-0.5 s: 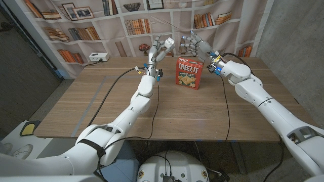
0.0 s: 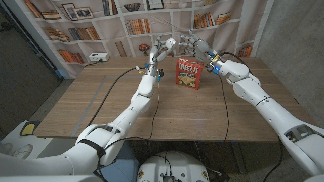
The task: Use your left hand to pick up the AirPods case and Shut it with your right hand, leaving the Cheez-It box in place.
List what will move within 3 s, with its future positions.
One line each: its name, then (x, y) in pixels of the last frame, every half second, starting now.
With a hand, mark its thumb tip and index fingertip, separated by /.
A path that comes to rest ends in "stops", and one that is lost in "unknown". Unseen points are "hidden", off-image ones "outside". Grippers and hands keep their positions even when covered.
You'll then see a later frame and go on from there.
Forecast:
right robot hand: (190, 31)/(181, 36) (188, 30)/(179, 35) (186, 30)/(178, 35) (187, 30)/(179, 35) (189, 29)/(181, 34) (193, 28)/(185, 32) (196, 26)/(188, 31)

